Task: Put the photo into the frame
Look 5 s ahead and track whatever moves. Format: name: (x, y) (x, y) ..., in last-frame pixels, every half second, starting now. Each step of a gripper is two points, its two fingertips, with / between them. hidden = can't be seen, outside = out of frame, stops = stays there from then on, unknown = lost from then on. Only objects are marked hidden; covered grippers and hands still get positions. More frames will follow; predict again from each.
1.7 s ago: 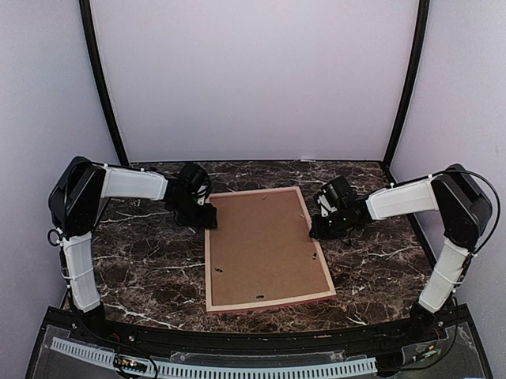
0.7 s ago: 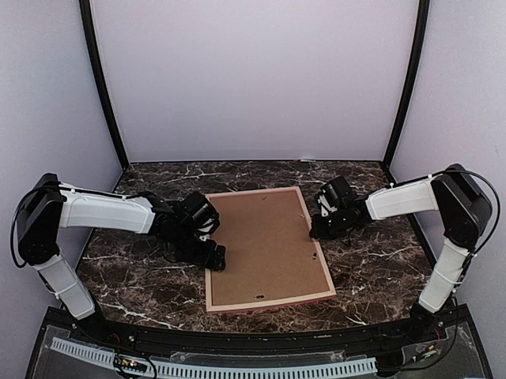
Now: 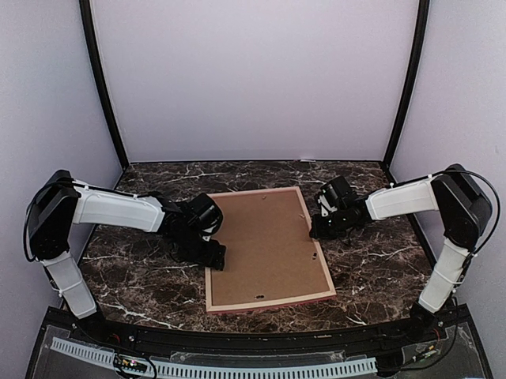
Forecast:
robot's left gripper: (199, 260)/(222, 266) (201, 266)/(221, 270) (203, 270)/(216, 273) (204, 270)/(214, 273) (196, 270)/(217, 276) (192, 255)/(215, 257) (202, 247)/(216, 248) (205, 245)/(212, 246) stops
robot's right gripper: (311, 235)/(314, 235) (311, 235)/(314, 235) (310, 235)/(314, 235) (310, 235)/(314, 235) (310, 235)/(314, 235) (310, 235)/(315, 235) (309, 240)/(319, 240) (308, 243)/(324, 242) (311, 256)/(325, 255) (312, 256)/(323, 255) (313, 256)/(320, 255)

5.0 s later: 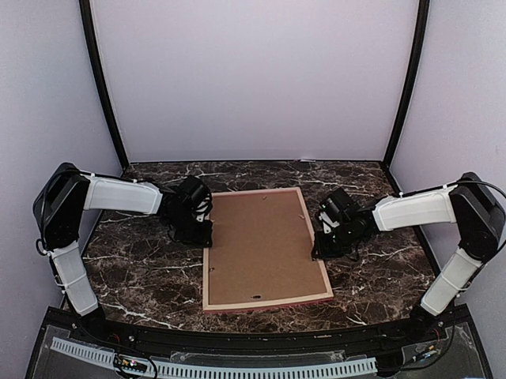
robot's left gripper: (204, 245)/(211, 246) (204, 244)/(210, 245) (203, 244)/(210, 245) (204, 245)/(211, 245) (206, 244)/(212, 245) (206, 244)/(212, 245) (206, 244)/(212, 245) (206, 244)/(212, 245) (206, 244)/(212, 245) (205, 245)/(216, 246) (200, 231)/(226, 236)
robot's right gripper: (313, 255)/(320, 255) (314, 255)/(319, 255) (310, 256)/(323, 255) (310, 242)/(327, 240) (302, 220)/(319, 219) (304, 219)/(317, 218) (303, 217)/(311, 216) (304, 216)/(312, 216) (306, 221)/(319, 220) (309, 237)/(322, 237) (315, 236)/(319, 235)

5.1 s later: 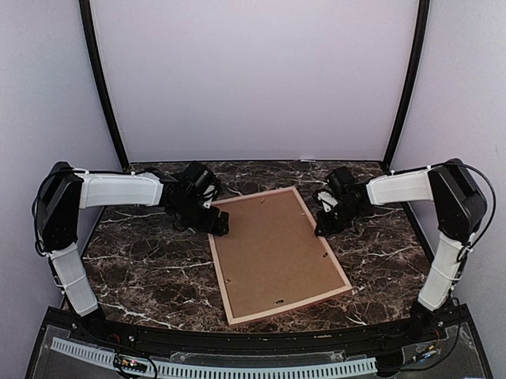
wooden picture frame with brown backing: (271, 252) (263, 259) (263, 260) (263, 260) (262, 254) (262, 250) (266, 257) (269, 262) stops
robot's left gripper: (201, 225)/(227, 231) (204, 198)/(227, 208) (206, 206)/(221, 214) (211, 212)/(218, 215) (206, 214)/(210, 215) (191, 237)/(197, 237) (187, 260)/(206, 259) (187, 232)/(212, 233) (189, 240)/(211, 242) (193, 244)/(210, 245) (194, 248)/(206, 249)
robot's right gripper: (316, 234)/(320, 233) (301, 228)/(304, 226) (296, 224)/(307, 217) (311, 229)/(327, 225) (321, 235)/(340, 233) (327, 245)/(347, 247) (336, 245)/(343, 246) (335, 239)/(340, 239) stops

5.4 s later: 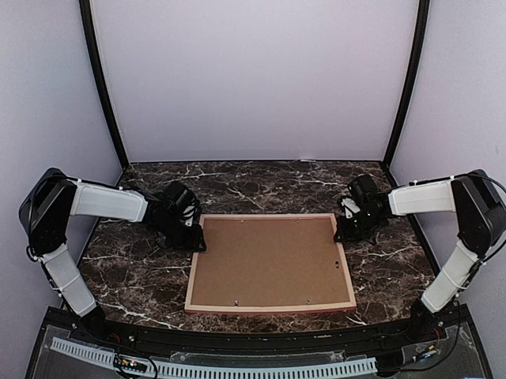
robot's left gripper: (195, 249)/(205, 249) (196, 250)/(204, 249) (198, 250)/(205, 248) (198, 249)/(205, 247) (197, 248)/(205, 248) (197, 249)/(205, 248) (195, 248)/(205, 247) (194, 248)/(204, 247) (186, 248)/(201, 248) stops

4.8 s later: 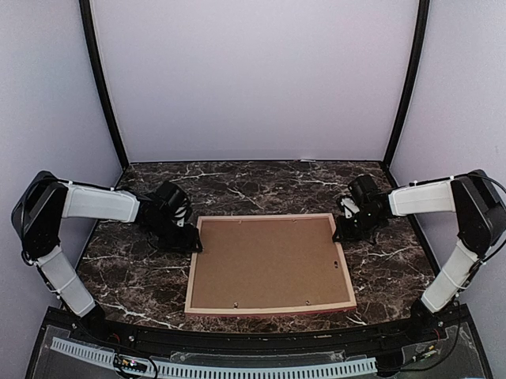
robot's left gripper: (183, 250)/(200, 249) (183, 250)/(199, 249) (185, 251)/(199, 252) (188, 249)/(200, 249) (187, 250)/(202, 251) (190, 252)/(201, 253) (192, 253)/(201, 253) (193, 254)/(200, 253) (191, 253)/(204, 251) (187, 256)/(202, 255) (190, 261)/(199, 260)
robot's right gripper: (334, 239)/(338, 239) (334, 239)/(338, 239) (334, 239)/(338, 239) (334, 239)/(338, 239) (334, 239)/(338, 239) (334, 239)/(338, 239) (334, 239)/(338, 239) (334, 239)/(338, 239) (334, 239)/(337, 239) (333, 239)/(339, 239) (333, 240)/(348, 240)

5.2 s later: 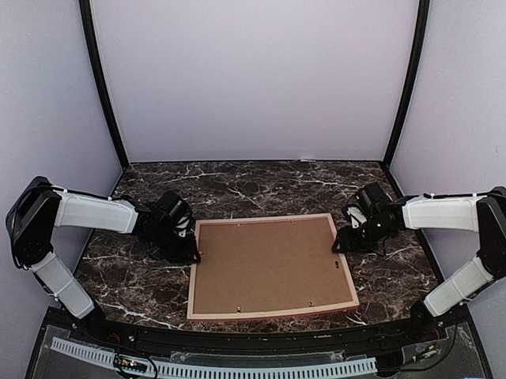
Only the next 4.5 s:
wooden picture frame with brown backing: (270, 266) (270, 266) (269, 266) (269, 266) (269, 265) (269, 265) (262, 262) (258, 256) (258, 238) (257, 234)
robot's left gripper: (191, 261)/(199, 260) (191, 261)/(199, 260) (192, 261)/(199, 260) (191, 261)/(199, 260) (185, 257)/(202, 256) (177, 240)/(204, 241) (179, 251)/(203, 252) (183, 253)/(194, 253) (185, 232)/(197, 232) (162, 215)/(188, 217)
robot's right gripper: (333, 250)/(349, 250) (333, 262)/(346, 262) (337, 262)/(345, 262) (339, 261)/(344, 261) (335, 261)/(350, 261) (338, 275)/(351, 276) (335, 270)/(343, 271) (330, 262)/(336, 263) (328, 241)/(332, 241) (324, 235)/(329, 235)

